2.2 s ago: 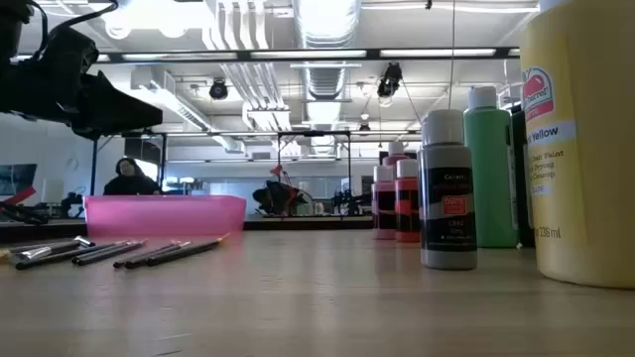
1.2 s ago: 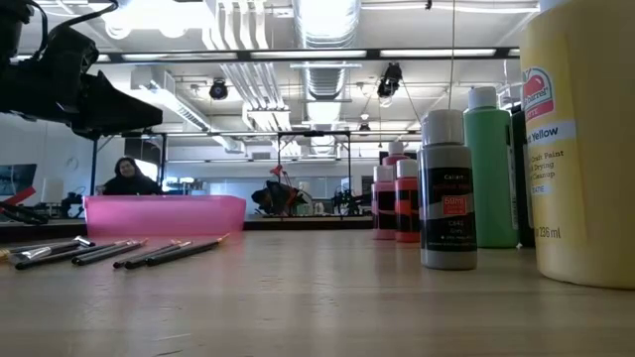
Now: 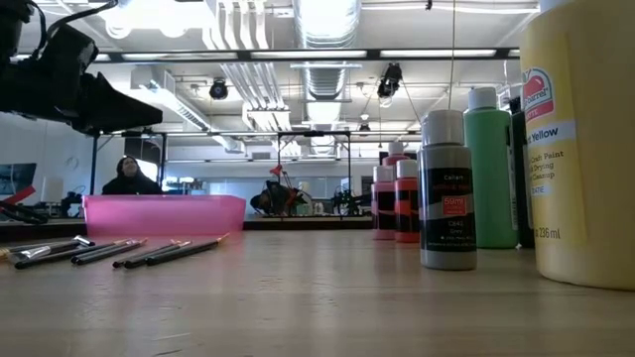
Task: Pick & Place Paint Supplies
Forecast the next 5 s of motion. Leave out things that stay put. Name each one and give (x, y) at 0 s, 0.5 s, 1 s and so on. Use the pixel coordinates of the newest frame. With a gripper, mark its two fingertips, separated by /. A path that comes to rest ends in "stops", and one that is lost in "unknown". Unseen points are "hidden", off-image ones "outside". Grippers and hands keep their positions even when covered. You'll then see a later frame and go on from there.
robot's left gripper: (161, 127)/(161, 126) (162, 126)/(161, 127) (163, 118)/(163, 117) (164, 78)/(167, 73) (163, 51)/(167, 48) stops
robot's right gripper: (482, 130)/(482, 130) (473, 29)/(473, 29) (462, 10)/(462, 10) (434, 74)/(434, 74) (423, 85)/(423, 85) (406, 104)/(414, 107) (388, 132)/(398, 135) (391, 138)/(402, 141) (394, 145)/(408, 149) (394, 146)/(407, 150) (385, 157)/(398, 160)

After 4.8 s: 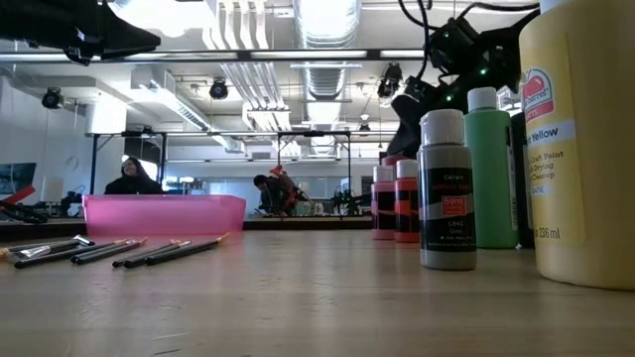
robot's right gripper: (386, 156)/(399, 160) (387, 151)/(398, 155) (386, 149)/(396, 152) (398, 155)/(410, 159) (398, 162)/(414, 166) (387, 173)/(407, 176) (380, 174)/(397, 176) (387, 178)/(402, 179) (382, 187)/(399, 188) stops

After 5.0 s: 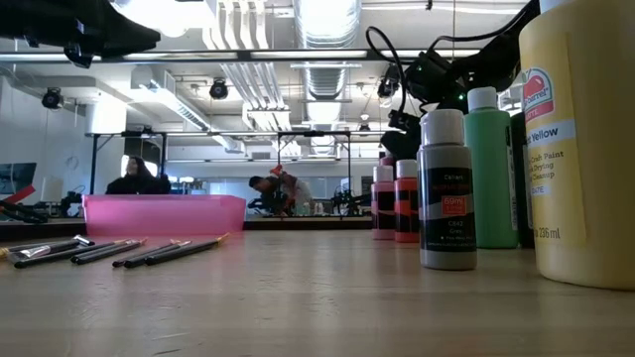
red paint bottle with white cap: (393, 188) (393, 188) (393, 188) (393, 188) (394, 188) (395, 188) (389, 180) (357, 143) (339, 117) (334, 111) (332, 107)
robot's left gripper: (163, 50)/(168, 45) (163, 50)/(168, 44) (163, 50)/(168, 44) (163, 51)/(168, 44) (164, 51)/(168, 44) (164, 51)/(168, 44) (168, 48)/(171, 41) (177, 51)/(180, 45) (222, 62)/(224, 53) (283, 79)/(286, 72) (318, 64)/(320, 54)
robot's right gripper: (385, 187)/(394, 188) (384, 187)/(394, 188) (382, 187)/(395, 188) (378, 184)/(396, 186) (376, 185)/(391, 187) (378, 185)/(390, 186) (378, 180)/(389, 181) (345, 127)/(350, 136) (331, 103)/(333, 115) (327, 92)/(326, 105) (327, 91)/(326, 104)

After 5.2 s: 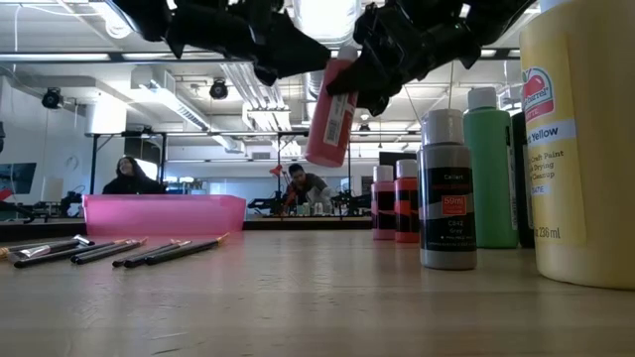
red paint bottle with white cap: (332, 107) (332, 106) (332, 107) (332, 108) (329, 107) (294, 104) (249, 112) (232, 132) (230, 154) (227, 176) (231, 190)
robot's left gripper: (327, 65)/(330, 55) (347, 64)/(349, 52) (353, 65)/(355, 54) (353, 64)/(355, 56) (343, 66)/(345, 58) (305, 68)/(309, 64) (248, 73)/(253, 71) (228, 111)/(235, 111) (231, 132)/(239, 132) (226, 143)/(234, 143) (233, 161)/(240, 161)
robot's right gripper: (326, 90)/(325, 102) (326, 89)/(324, 101) (326, 89)/(325, 101) (326, 89)/(325, 102) (330, 93)/(328, 109) (330, 100)/(331, 116) (331, 112)/(339, 126) (340, 117)/(349, 126) (342, 118)/(349, 126) stops

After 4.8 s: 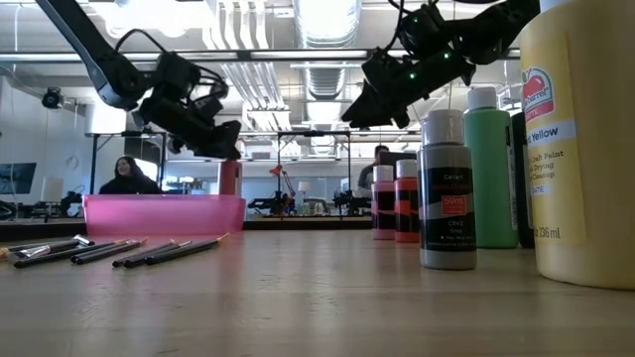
robot's left gripper: (230, 157)/(238, 156) (233, 163)/(241, 163) (231, 166)/(242, 165) (225, 155)/(241, 155) (232, 112)/(245, 105) (282, 85)/(291, 75) (318, 104)/(323, 93) (300, 127)/(301, 117) (297, 123)/(298, 114) stops
robot's right gripper: (343, 120)/(349, 126) (345, 124)/(351, 130) (346, 126)/(351, 130) (346, 126)/(350, 130) (345, 124)/(350, 129) (339, 111)/(346, 119) (345, 123)/(352, 131) (364, 121)/(370, 129) (400, 47)/(399, 63) (462, 51)/(459, 69) (495, 63)/(495, 82)

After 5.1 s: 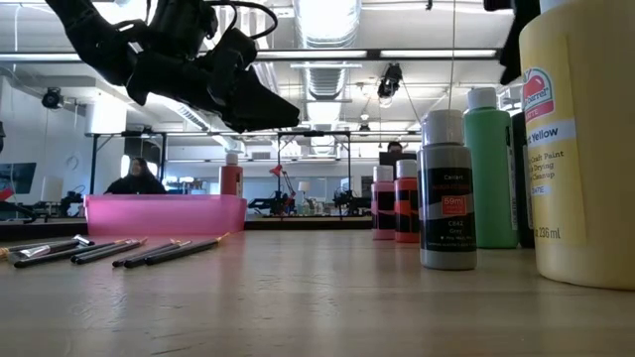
robot's right gripper: (508, 67)/(508, 85) (555, 70)/(557, 88) (584, 66)/(584, 89) (584, 87)/(583, 105) (598, 106)/(594, 120) (598, 111)/(593, 125) (590, 117)/(584, 131) (570, 128)/(568, 140) (551, 141)/(550, 150) (541, 141)/(541, 151) (542, 127)/(540, 142)

